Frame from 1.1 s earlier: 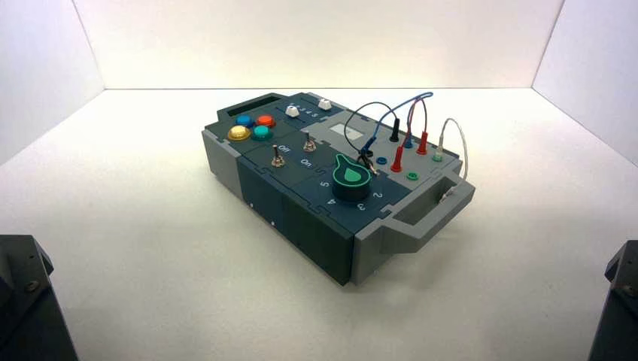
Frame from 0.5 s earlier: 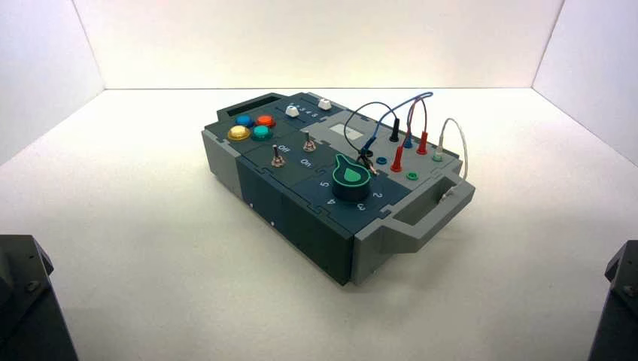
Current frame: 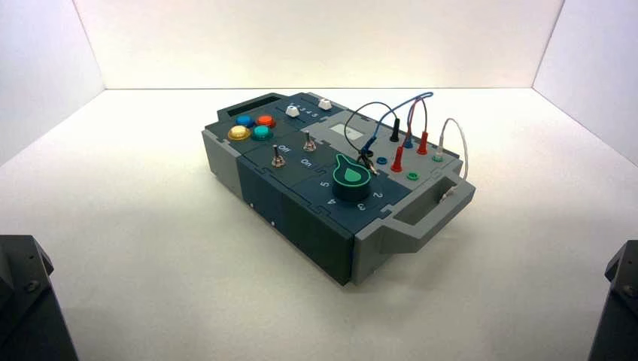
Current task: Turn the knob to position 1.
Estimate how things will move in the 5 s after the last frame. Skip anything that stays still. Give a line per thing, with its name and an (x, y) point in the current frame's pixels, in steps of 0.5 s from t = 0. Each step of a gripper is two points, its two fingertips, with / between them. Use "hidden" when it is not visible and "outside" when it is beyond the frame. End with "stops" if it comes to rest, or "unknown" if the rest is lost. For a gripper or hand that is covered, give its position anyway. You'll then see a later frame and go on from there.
robot's left gripper: outside (241, 50)/(241, 50) (289, 112)/(289, 112) (316, 142)/(316, 142) (312, 167)/(312, 168) (318, 159)/(318, 159) (321, 160)/(321, 160) (328, 157)/(328, 157) (330, 156)/(330, 156) (332, 162)/(332, 162) (338, 155)/(338, 155)

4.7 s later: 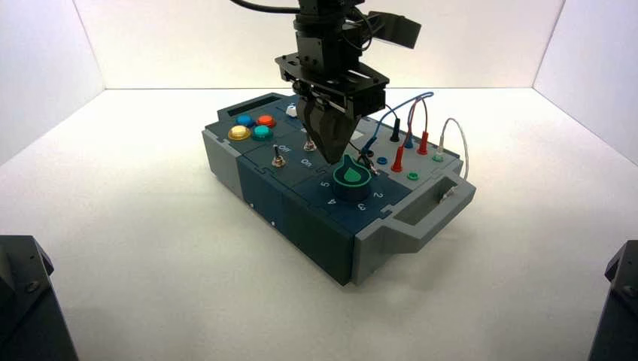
robot's left gripper: (335, 160)/(335, 160) (338, 157)/(338, 157) (346, 163)/(347, 163) (349, 161)/(349, 161) (354, 162)/(354, 162) (357, 166)/(357, 166) (360, 162)/(360, 162) (361, 165)/(361, 165) (360, 165)/(360, 165) (346, 153)/(347, 153) (332, 133)/(332, 133)

